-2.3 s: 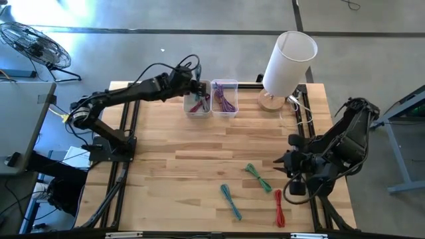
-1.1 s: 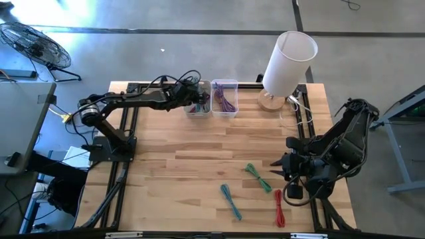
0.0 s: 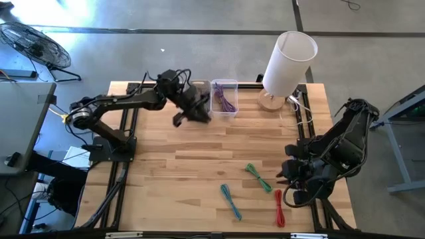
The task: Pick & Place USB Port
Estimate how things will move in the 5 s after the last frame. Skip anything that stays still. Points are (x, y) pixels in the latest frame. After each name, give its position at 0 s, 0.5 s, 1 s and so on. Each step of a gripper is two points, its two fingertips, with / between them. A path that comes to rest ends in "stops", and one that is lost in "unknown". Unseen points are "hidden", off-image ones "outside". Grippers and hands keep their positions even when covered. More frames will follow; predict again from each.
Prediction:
red bundled cable: (280, 208) (280, 208) hidden hidden hidden hidden (280, 208) (274, 205) (263, 195) (242, 174) (223, 165)
green bundled cable: (258, 178) (258, 178) (258, 178) (258, 178) (258, 178) (258, 178) (258, 178) (255, 175) (251, 173) stops
robot's left gripper: (211, 120)/(209, 122) (196, 156)/(196, 157) (183, 171)/(183, 171) (178, 177)/(178, 177) (178, 175)/(178, 175) (177, 173)/(177, 173) (179, 170)/(179, 170) (189, 167)/(189, 167) (200, 164)/(200, 165) (205, 152)/(202, 162) (210, 149)/(207, 159)
robot's right gripper: (277, 182)/(276, 177) (284, 193)/(285, 189) (276, 206)/(278, 204) (279, 208)/(285, 203) (277, 210)/(286, 205) (274, 210)/(283, 206) (277, 209)/(282, 207) (276, 206)/(277, 205) (262, 197)/(262, 196) (243, 174)/(243, 173) (224, 164)/(224, 163)

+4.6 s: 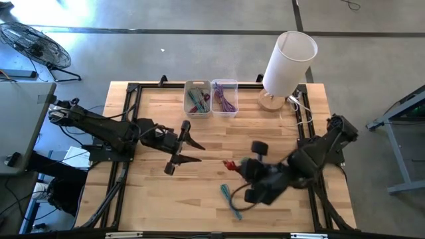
red bundled cable: (237, 169) (220, 163) (215, 160) (211, 154) (211, 154) (212, 155) (212, 155) (211, 153) (212, 147) (214, 133) (214, 129)
robot's left gripper: (205, 151)/(202, 162) (213, 149)/(210, 160) (216, 156)/(212, 166) (217, 148)/(214, 158) (217, 148)/(213, 158) (215, 149)/(211, 160) (215, 150)/(210, 161) (214, 153)/(213, 155) (216, 149)/(215, 150) (217, 129)/(217, 130) (217, 129)/(217, 130)
robot's right gripper: (238, 169)/(238, 169) (223, 164)/(223, 163) (219, 160)/(218, 159) (215, 155)/(215, 154) (215, 155)/(215, 154) (216, 156)/(216, 155) (216, 155)/(216, 155) (216, 155)/(216, 154) (217, 158)/(216, 150) (225, 153)/(226, 141) (238, 123)/(244, 112)

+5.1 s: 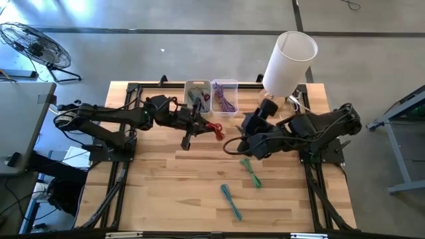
red bundled cable: (214, 129) (214, 125) (214, 126) (212, 126) (212, 122) (213, 114) (213, 106) (214, 88) (215, 93) (216, 91) (218, 96)
robot's left gripper: (217, 128)/(217, 129) (216, 124)/(216, 125) (215, 125)/(215, 126) (215, 127)/(214, 128) (215, 125)/(212, 132) (209, 123)/(205, 133) (177, 108)/(175, 116) (168, 112)/(166, 119) (167, 114)/(164, 121) stops
robot's right gripper: (237, 125)/(243, 114) (225, 136)/(229, 124) (215, 135)/(218, 123) (213, 134)/(213, 133) (216, 132)/(216, 131) (224, 120)/(225, 119) (215, 117)/(216, 116) (213, 95)/(214, 94) (213, 97)/(214, 97) (215, 96)/(216, 96) (221, 95)/(223, 95)

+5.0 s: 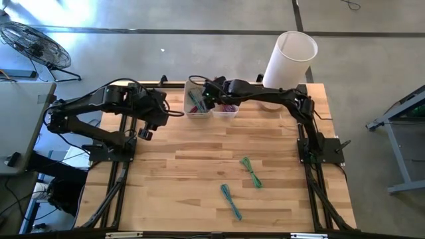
green bundled cable: (251, 173) (251, 173) (251, 173) (251, 173) (251, 173) (251, 173) (251, 173) (251, 172) (251, 172) (251, 172) (242, 166)
robot's left gripper: (167, 115)/(165, 123) (167, 116)/(165, 124) (166, 116)/(164, 124) (163, 120)/(160, 127) (173, 114)/(171, 122) (191, 150)/(185, 156) (196, 152)/(191, 159) (200, 150)/(196, 157) stops
robot's right gripper: (221, 95)/(223, 95) (221, 94)/(224, 93) (209, 102)/(214, 99) (212, 124)/(214, 119) (252, 145)/(253, 139) (263, 164)/(263, 157) (268, 168)/(269, 162) (257, 180)/(259, 174) (255, 183)/(257, 178) (252, 179)/(254, 174) (254, 173)/(254, 172)

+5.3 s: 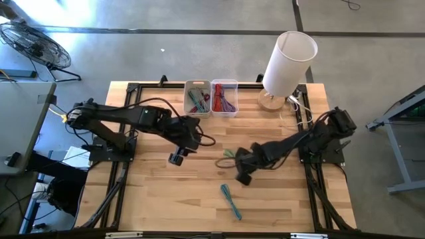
green bundled cable: (236, 163) hidden hidden (222, 97) stops
robot's left gripper: (200, 144)/(197, 152) (189, 123)/(187, 132) (182, 109)/(181, 117) (180, 107)/(177, 115) (179, 108)/(176, 116) (177, 110)/(174, 118) (174, 115)/(170, 122) (174, 121)/(172, 129) (174, 124)/(172, 133) (169, 131)/(166, 139) (167, 136)/(164, 143)
robot's right gripper: (244, 167)/(244, 167) (225, 132)/(225, 132) (224, 102)/(224, 102) (222, 103)/(222, 103) (226, 99)/(226, 99) (221, 98)/(223, 97) (221, 131)/(222, 130) (241, 165)/(241, 163) (238, 198)/(237, 195) (234, 204)/(236, 198) (231, 206)/(234, 200)

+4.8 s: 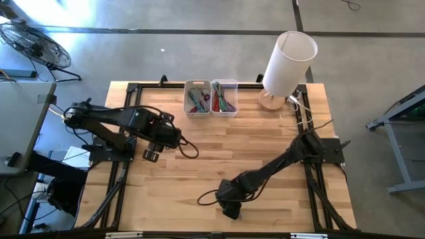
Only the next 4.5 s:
teal bundled cable: (230, 202) (230, 202) (230, 202) (234, 195) (241, 173) (238, 153) (234, 148) (231, 146) (228, 143) (224, 141)
robot's left gripper: (167, 135)/(164, 143) (168, 135)/(164, 143) (169, 135)/(166, 142) (175, 139)/(172, 147) (202, 145)/(198, 153) (224, 139)/(221, 150) (229, 142)/(226, 153) (230, 140)/(227, 151) (230, 140)/(227, 151) (230, 135)/(229, 141)
robot's right gripper: (234, 204)/(236, 198) (229, 207)/(232, 202) (229, 208)/(232, 202) (233, 204)/(234, 203) (245, 177)/(245, 177) (244, 150)/(244, 150) (237, 147)/(237, 146) (232, 143)/(232, 142) (230, 141)/(230, 140) (228, 140)/(228, 139)

